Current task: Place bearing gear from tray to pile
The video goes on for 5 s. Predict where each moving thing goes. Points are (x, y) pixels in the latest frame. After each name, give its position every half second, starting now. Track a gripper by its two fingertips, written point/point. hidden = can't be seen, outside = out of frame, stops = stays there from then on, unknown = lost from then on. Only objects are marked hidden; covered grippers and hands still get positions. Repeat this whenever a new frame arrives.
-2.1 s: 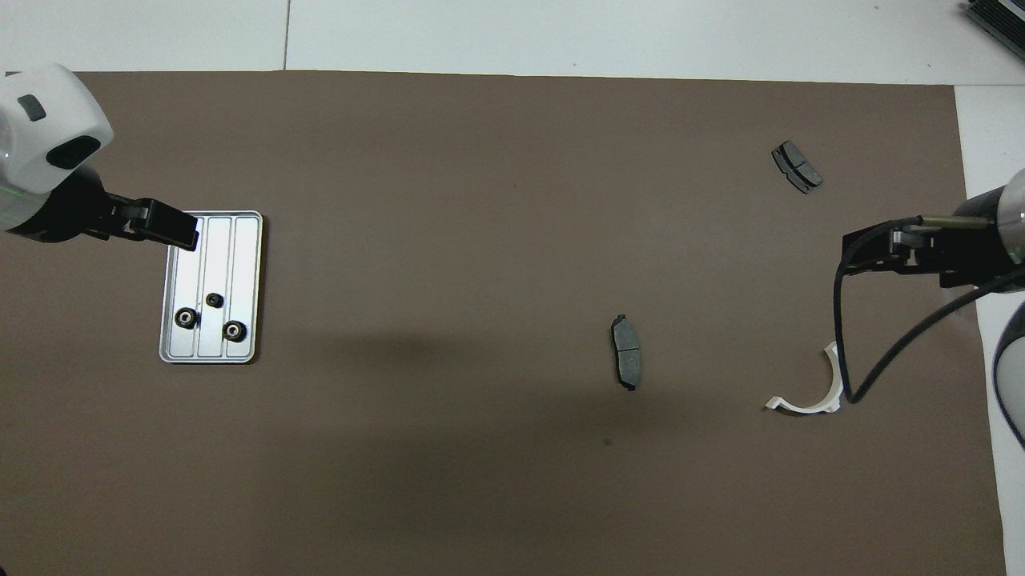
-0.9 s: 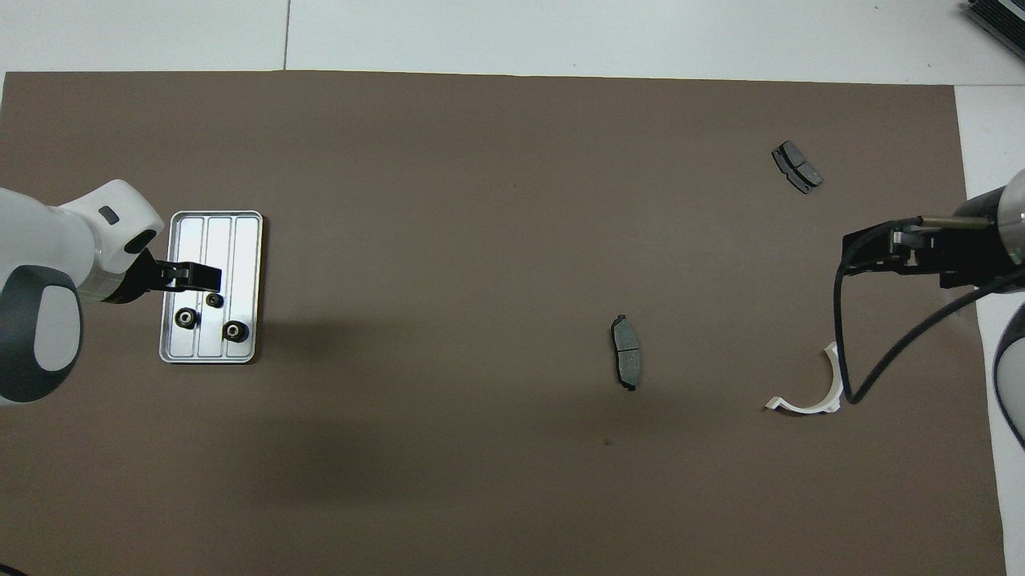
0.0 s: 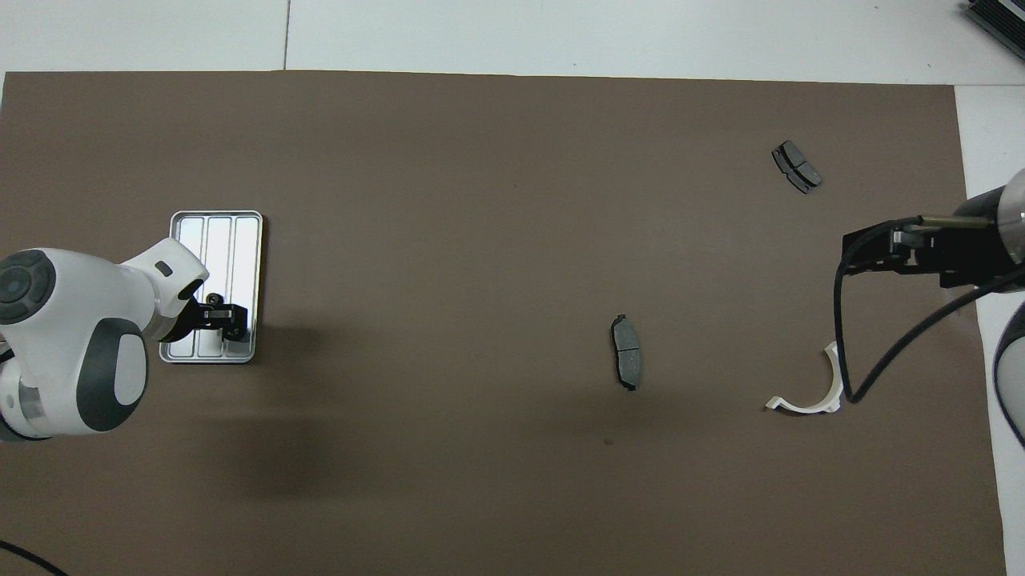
black bearing gear with metal centre: (235, 331) (235, 331) (235, 330) (232, 315) (247, 260) (398, 280) (441, 315) (440, 315) (440, 315) (440, 315) hidden
robot's left gripper: (238, 318)/(197, 320) (245, 324)/(210, 326) (242, 326)/(221, 328) (230, 313)/(209, 316) (248, 249)/(227, 254) (395, 285)/(375, 291) (451, 302)/(418, 314) (352, 236)/(299, 258) (220, 247)/(179, 256) (229, 282)/(196, 287) (225, 288)/(203, 291)
robot's right gripper: (942, 275)/(849, 264) (942, 275)/(849, 264) (942, 275)/(849, 264) (942, 275)/(849, 264) (942, 275)/(849, 265) (942, 275)/(849, 265) (942, 275)/(849, 264) (914, 271)/(822, 264) (725, 289)/(643, 286) (561, 310)/(492, 307) (491, 322)/(428, 321)

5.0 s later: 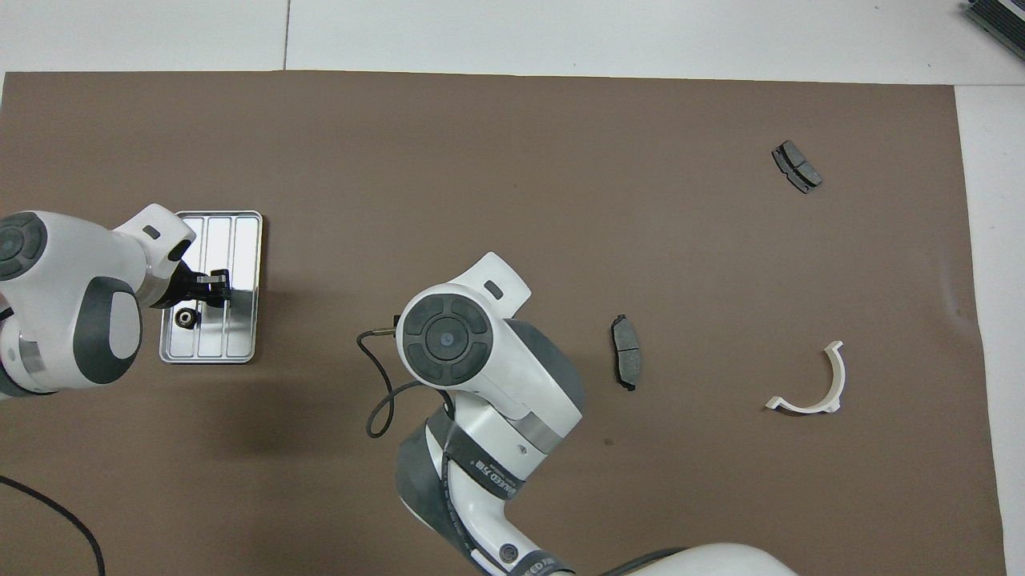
small black bearing gear: (215, 299) (215, 299) (251, 265) (287, 260) (298, 262) (301, 263) (307, 263) (324, 259) hidden hidden hidden
robot's left gripper: (224, 288)/(204, 292) (221, 290)/(207, 292) (245, 252)/(231, 255) (292, 251)/(279, 255) (301, 253)/(287, 256) (302, 253)/(289, 257) (309, 254)/(295, 258) (324, 248)/(310, 252) (425, 266)/(412, 270) (494, 305)/(481, 308) (518, 306)/(477, 315)
robot's right gripper: (488, 322)/(426, 322) (475, 311)/(418, 312) (471, 310)/(418, 311) (466, 312)/(421, 313) (458, 312)/(418, 313) (456, 311)/(422, 311) (449, 310)/(429, 310) (466, 287)/(444, 286) (606, 252)/(585, 250) (750, 232)/(729, 231) (828, 246)/(808, 244)

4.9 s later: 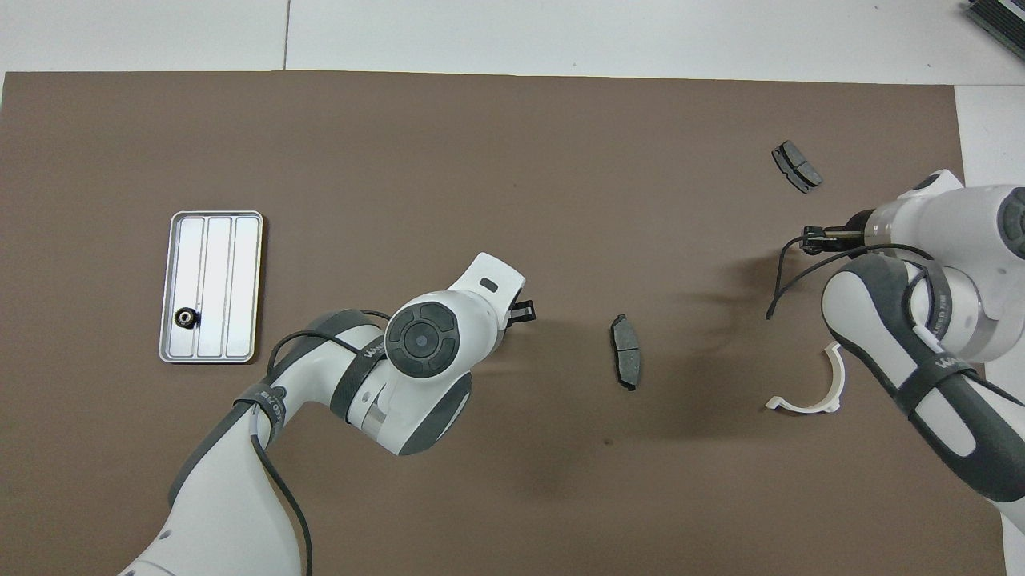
small black bearing gear: hidden (500, 322) (500, 322) (500, 322) (500, 322) hidden hidden hidden hidden hidden (740, 323)
black bearing gear with metal centre: (186, 317) hidden (186, 317) (186, 317) (186, 317) (186, 317) (188, 310) (282, 269) (423, 285) hidden (500, 330)
robot's left gripper: (512, 309)/(482, 316) (460, 248)/(410, 268) (276, 214)/(226, 227) (221, 285)/(173, 292) (212, 299)/(165, 305) (205, 307)/(164, 311) (197, 308)/(176, 311) (288, 263)/(267, 268) (439, 290)/(419, 297) (512, 316)/(486, 325) (481, 274)/(426, 296)
robot's right gripper: (825, 241)/(805, 240) (833, 244)/(790, 241) (720, 236)/(664, 228) (596, 271)/(542, 262) (533, 300)/(483, 293) (512, 321)/(486, 318) (521, 309)/(507, 306) (637, 264)/(623, 260) (716, 274)/(702, 271) (735, 316)/(721, 314) (758, 317)/(720, 313)

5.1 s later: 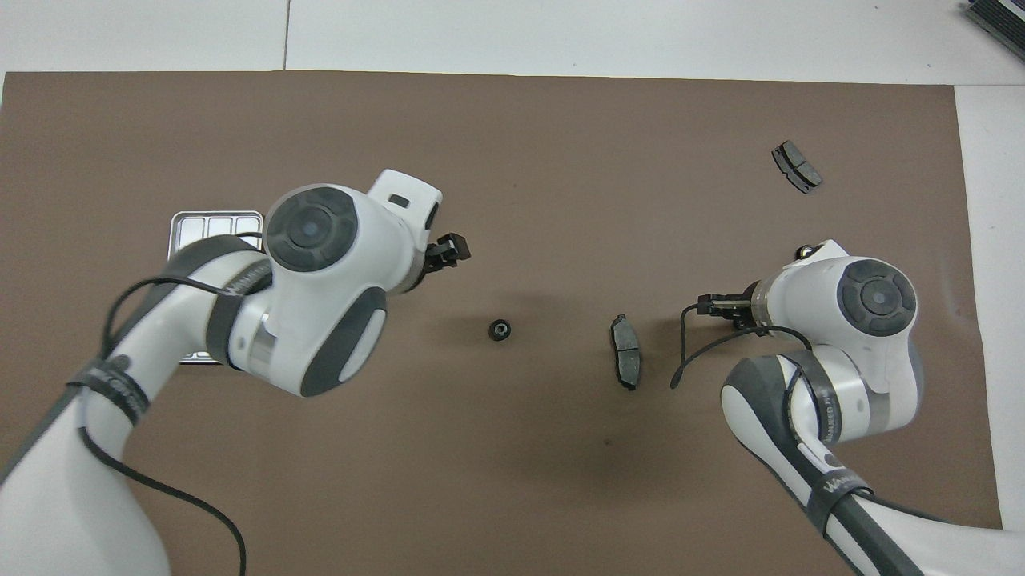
black bearing gear with metal centre: (500, 330) (500, 330) (500, 330) hidden hidden hidden hidden hidden (724, 218) stops
robot's left gripper: (444, 256)/(386, 279) (240, 212)/(169, 227) (168, 228)/(85, 240) (150, 231)/(67, 245) stops
robot's right gripper: (757, 310)/(710, 306) (699, 293)/(639, 290) (585, 309)/(525, 305) (534, 317)/(478, 314) (522, 329)/(474, 327) (513, 322)/(492, 320) (588, 256)/(567, 254) (714, 219)/(694, 218) (742, 215)/(714, 214) (797, 200)/(735, 198) (892, 219)/(814, 210)

